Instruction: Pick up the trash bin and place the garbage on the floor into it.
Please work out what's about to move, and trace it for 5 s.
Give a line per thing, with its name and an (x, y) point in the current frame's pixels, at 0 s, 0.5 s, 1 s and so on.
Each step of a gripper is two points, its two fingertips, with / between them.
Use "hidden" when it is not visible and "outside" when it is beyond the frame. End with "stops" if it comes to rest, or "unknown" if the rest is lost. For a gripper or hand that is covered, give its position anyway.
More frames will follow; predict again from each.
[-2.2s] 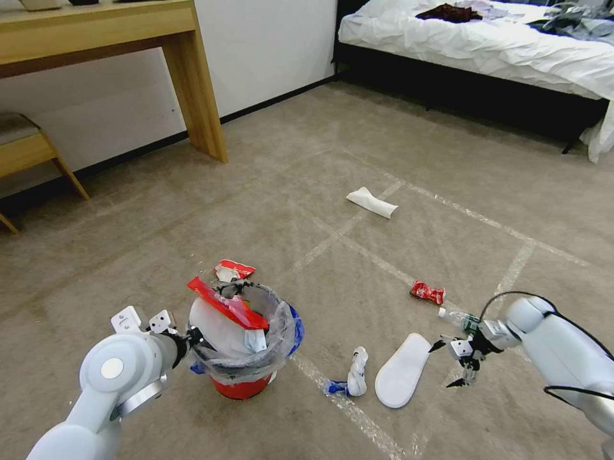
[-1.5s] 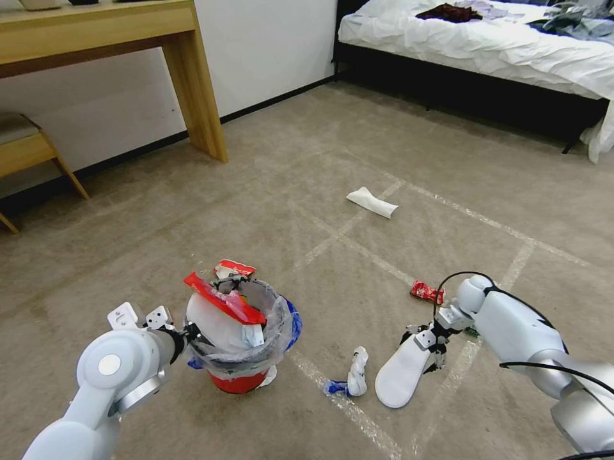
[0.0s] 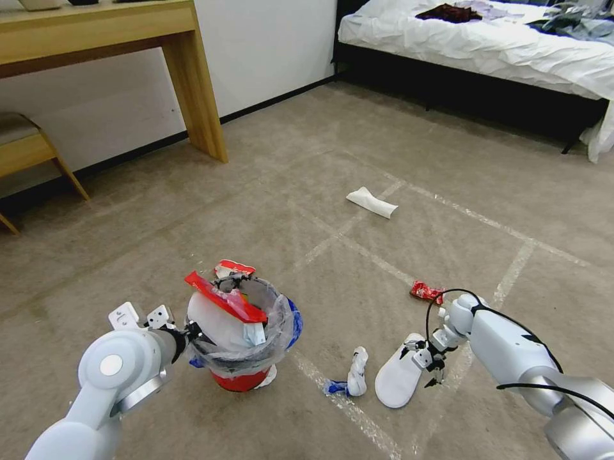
robot's right gripper: (405, 356)/(429, 385) (402, 361)/(425, 391) (400, 363)/(422, 390) (403, 370)/(413, 383) (406, 375)/(406, 375) (403, 373)/(403, 373) (403, 364)/(414, 379) (396, 357)/(418, 386) stops

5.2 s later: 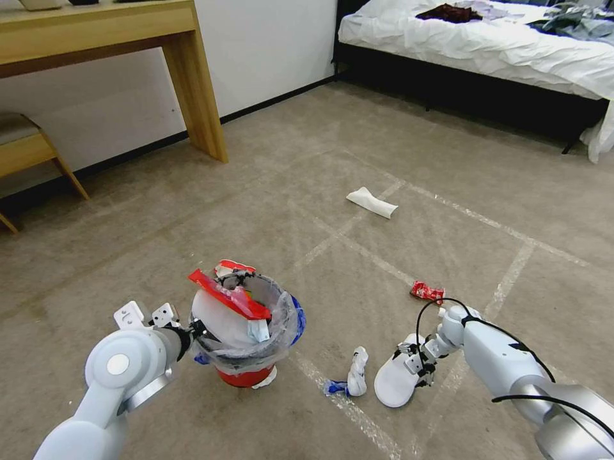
white disposable slipper: (400, 372) (397, 369) (385, 356) (382, 296) (381, 226) (357, 193) (327, 170) (276, 204) (243, 244) (239, 264) (238, 280)
robot's right gripper: (396, 357)/(417, 384) (399, 365)/(408, 377) (396, 363)/(396, 363) (388, 313)/(388, 314) (388, 222)/(388, 222) (390, 185)/(390, 185) (342, 164)/(342, 165) (280, 212)/(280, 212) (248, 252)/(248, 253) (246, 266)/(246, 266) (251, 283)/(251, 284)

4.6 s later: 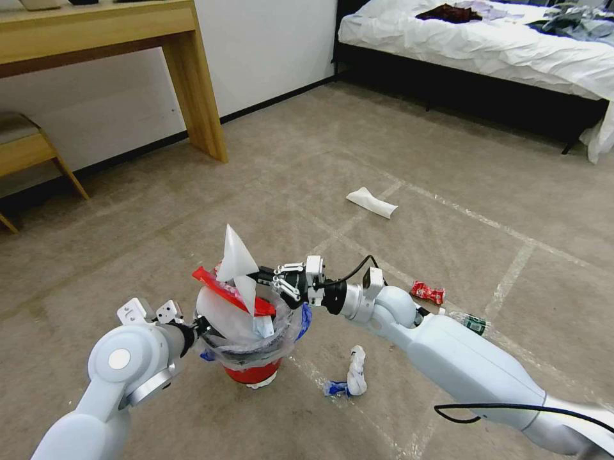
white disposable slipper: (239, 267) (238, 283) (238, 296) (237, 302) (237, 306) (237, 308) (232, 307) (225, 305) (223, 306) (219, 306) (215, 303)
robot's left gripper: (208, 327)/(209, 326) (208, 326)/(210, 324) (209, 324)/(211, 323) (210, 324)/(212, 323) (210, 323)/(211, 322) (210, 322)/(212, 321) (210, 322)/(212, 321) (210, 323)/(212, 321) (210, 323)/(211, 322) (206, 324)/(207, 322) (195, 321)/(197, 319)
robot's right gripper: (247, 270)/(247, 270) (251, 287)/(251, 287) (245, 297)/(245, 298) (241, 303)/(241, 303) (252, 305)/(252, 305) (251, 306)/(251, 306) (249, 304)/(248, 310) (258, 286)/(251, 313) (267, 279)/(257, 318) (284, 230)/(272, 268) (341, 168)/(318, 197)

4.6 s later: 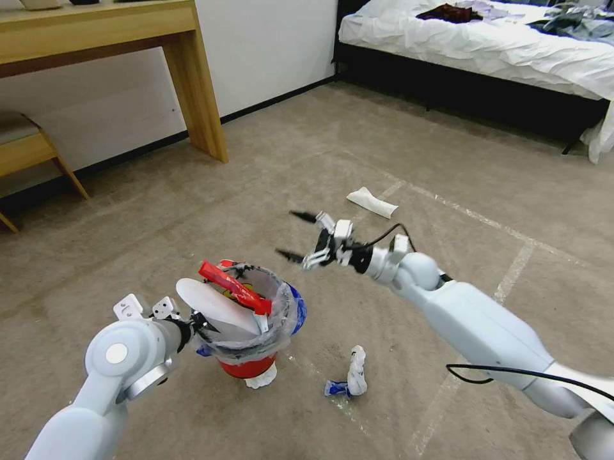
robot's left gripper: (204, 323)/(206, 322) (194, 319)/(195, 318) (194, 316)/(195, 314) (205, 319)/(206, 318) (205, 322)/(206, 321) stops
robot's right gripper: (291, 216)/(278, 254) (358, 160)/(334, 187) (377, 193)/(358, 228) (360, 268)/(364, 307) (358, 303)/(371, 339) (364, 327)/(380, 361) (364, 328)/(385, 358) (359, 336)/(384, 363) (344, 347)/(374, 365) (345, 358)/(375, 376) (345, 360)/(374, 378)

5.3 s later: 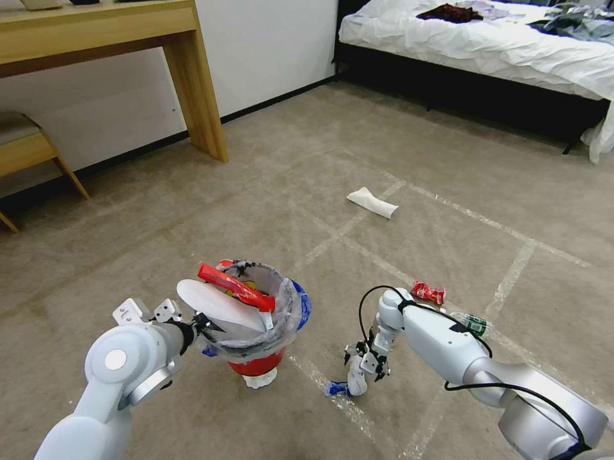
crumpled white and blue wrapper: (350, 375) (350, 375) (350, 375) (349, 375) (347, 332) (358, 254) (343, 196) (287, 191) (241, 227) (215, 253) (207, 271)
robot's right gripper: (347, 361)/(377, 379) (349, 362)/(378, 379) (353, 367)/(367, 376) (359, 369)/(359, 370) (364, 324)/(364, 325) (376, 260)/(376, 260) (347, 201)/(346, 201) (292, 197)/(291, 198) (248, 247)/(248, 247) (230, 267)/(230, 267) (225, 278)/(225, 278)

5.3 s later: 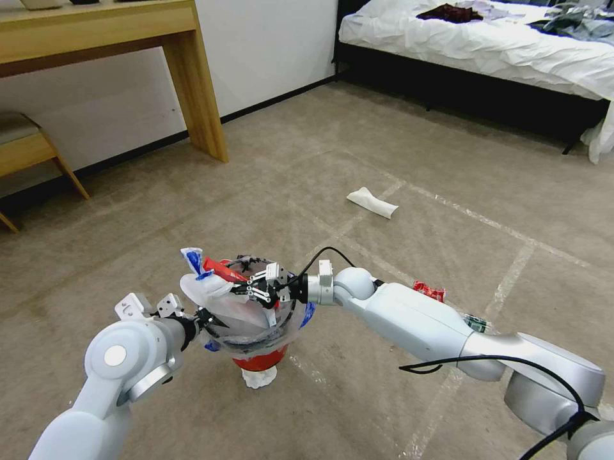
crumpled white and blue wrapper: (209, 282) (210, 289) (213, 292) (219, 294) (237, 299) (238, 301) (237, 300) (236, 299) (240, 303) (245, 307) (247, 308)
robot's left gripper: (211, 318)/(213, 317) (210, 319)/(212, 318) (210, 318)/(211, 317) (208, 316)/(210, 315) (208, 317)/(209, 315) (206, 319)/(207, 317) (204, 317)/(205, 316) (198, 318)/(200, 317) (201, 320)/(203, 319) (209, 324)/(210, 322) (209, 323)/(210, 321)
robot's right gripper: (226, 287)/(226, 287) (228, 294)/(228, 294) (232, 306)/(232, 306) (230, 292)/(228, 313) (233, 266)/(228, 304) (247, 233)/(240, 272) (327, 141)/(302, 170) (439, 134)/(397, 148) (536, 185)/(482, 189) (568, 240)/(508, 239) (560, 248)/(501, 248)

